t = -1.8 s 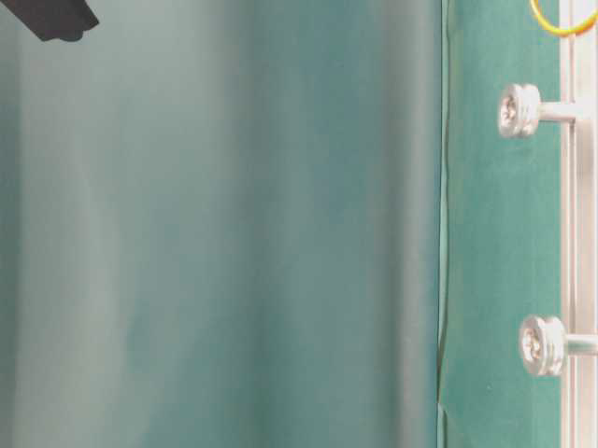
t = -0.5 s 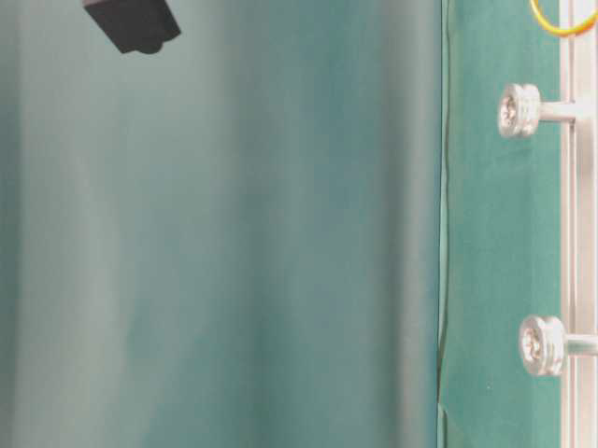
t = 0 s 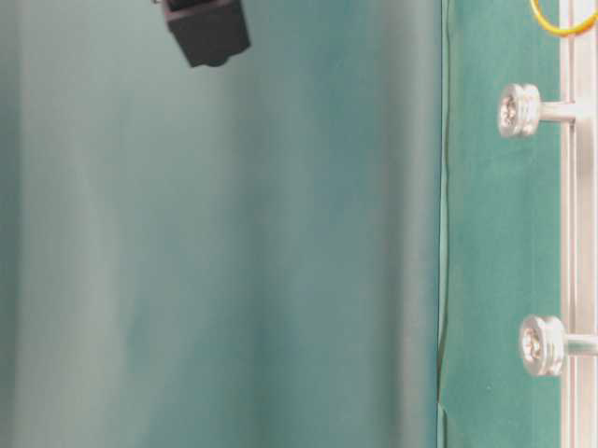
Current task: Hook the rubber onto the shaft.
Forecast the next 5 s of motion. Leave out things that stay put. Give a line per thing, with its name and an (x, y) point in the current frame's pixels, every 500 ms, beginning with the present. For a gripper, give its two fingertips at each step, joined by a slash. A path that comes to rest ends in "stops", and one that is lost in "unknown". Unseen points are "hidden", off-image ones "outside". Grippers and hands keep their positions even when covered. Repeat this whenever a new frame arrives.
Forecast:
orange rubber ring: (564, 7) (564, 7) (564, 7) (564, 7) (567, 7) (564, 5) (501, 3) (421, 2) (428, 2) (423, 3) (410, 35)

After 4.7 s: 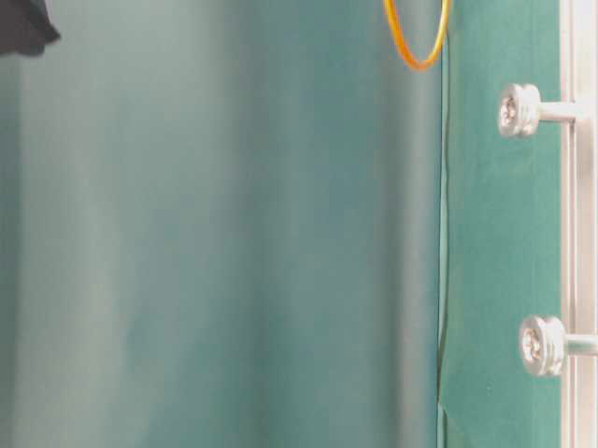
orange rubber ring: (417, 4) (406, 54) (401, 84) (422, 84) (444, 83) (462, 82) (463, 81) (466, 80) (468, 80) (478, 82) (485, 76)
black robot gripper: outside (377, 9)/(379, 0) (372, 58)/(376, 40) (397, 59)/(401, 42) (423, 60)/(427, 42) (445, 61)/(448, 43) (445, 60)/(449, 42) (446, 58)/(450, 41) (448, 59)/(452, 41) (457, 57)/(460, 40) (472, 47)/(476, 28)

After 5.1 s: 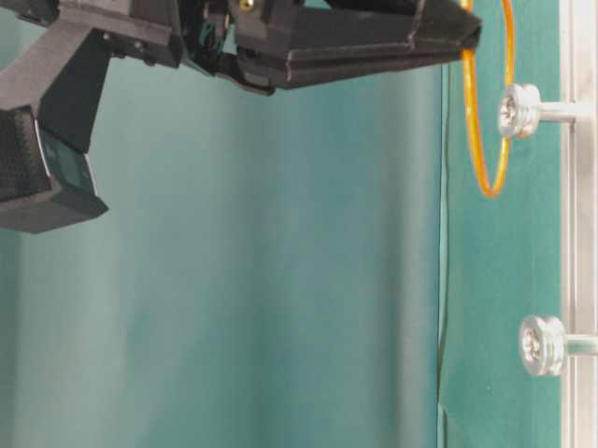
orange rubber ring: (487, 74) (498, 71) (500, 76) (503, 112) (495, 157) (483, 186) (475, 202) (477, 202) (476, 201) (475, 202) (486, 220)
black robot gripper: (476, 44)/(479, 24) (496, 33)/(500, 16) (500, 44)/(505, 26) (504, 117)/(508, 102) (487, 213)/(492, 199) (456, 279)/(464, 264) (432, 321)/(440, 305) (431, 333)/(439, 318) (425, 331)/(433, 317) (425, 334)/(433, 320) (449, 371)/(456, 358)

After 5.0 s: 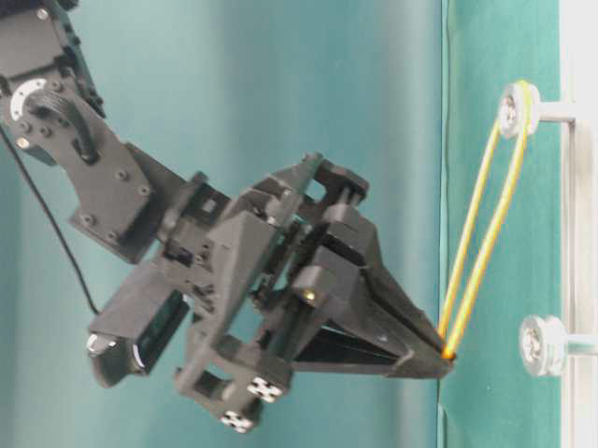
orange rubber ring: (485, 220) (506, 225) (513, 231) (518, 236) (524, 238) (531, 241) (541, 246) (549, 241) (548, 238) (539, 237) (535, 237)
black robot gripper: (447, 371)/(454, 357) (493, 378)/(499, 366) (512, 390)/(516, 378) (525, 396)/(530, 385) (541, 403)/(546, 392) (555, 409)/(561, 397) (579, 412)/(584, 399) (596, 380)/(596, 367) (592, 356)/(596, 344) (576, 318)/(581, 306) (569, 307)/(573, 279)

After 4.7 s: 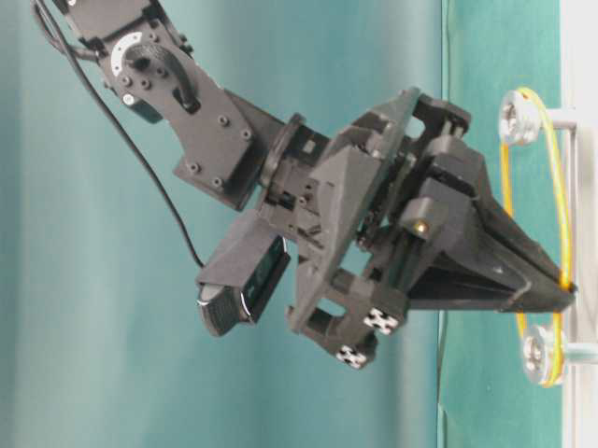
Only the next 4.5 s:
black robot gripper: (570, 301)/(575, 289) (568, 312)/(571, 272) (567, 322)/(567, 255) (534, 318)/(540, 245) (398, 288)/(421, 223) (304, 261)/(335, 204) (272, 237)/(302, 188) (270, 195)/(291, 159) (267, 153)/(281, 130) (265, 119)/(272, 107)

